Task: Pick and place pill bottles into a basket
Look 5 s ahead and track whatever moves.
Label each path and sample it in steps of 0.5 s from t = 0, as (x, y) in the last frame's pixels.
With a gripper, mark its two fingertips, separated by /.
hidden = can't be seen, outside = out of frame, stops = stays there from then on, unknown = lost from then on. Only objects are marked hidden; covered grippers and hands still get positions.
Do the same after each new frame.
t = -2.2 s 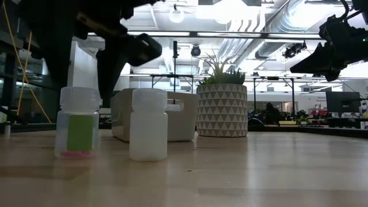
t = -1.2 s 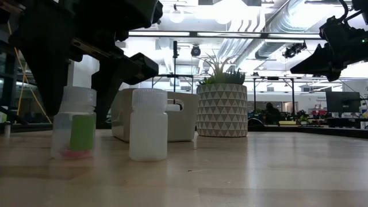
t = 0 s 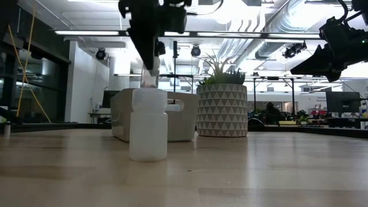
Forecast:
clear pill bottle with green label: (150, 78) (148, 99) hidden hidden hidden hidden hidden hidden hidden hidden hidden
plain white pill bottle: (148, 125) (148, 125) (148, 125) (148, 125) (148, 125) (148, 125) (138, 125) (141, 125) (159, 97) (172, 76) (166, 79)
robot's left gripper: (154, 75)/(151, 69) (154, 95)/(149, 91) (147, 115)/(141, 113) (150, 113)/(141, 109) (174, 71)/(161, 57) (176, 53)/(142, 33) (170, 104)/(130, 88) (164, 129)/(122, 119) (162, 123)/(135, 117) (183, 72)/(173, 66) (175, 75)/(166, 69)

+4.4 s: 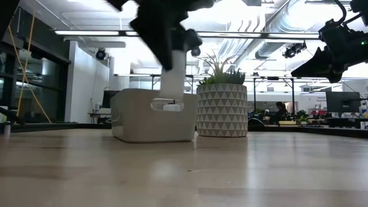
plain white pill bottle: (173, 75) (167, 78) (161, 81) (157, 94) (155, 109) (150, 115) (148, 118) stops
robot's left gripper: (183, 78)/(170, 72) (170, 78)/(161, 71) (173, 67)/(165, 62) (162, 93)/(155, 90) (161, 108)/(153, 107) (171, 95)/(165, 92) (194, 24)/(194, 21) (119, 10)/(119, 9) (100, 28)/(100, 26) (98, 38)/(98, 37) (97, 47)/(96, 46)
robot's right gripper: (291, 75)/(292, 75) (291, 75)/(292, 75) (292, 75)/(292, 75) (292, 75)/(292, 75) (292, 75)/(292, 75) (292, 75)/(292, 75) (291, 74)/(291, 74) (288, 60)/(288, 60) (289, 36)/(289, 36) (286, 38)/(286, 39) (286, 49)/(285, 49)

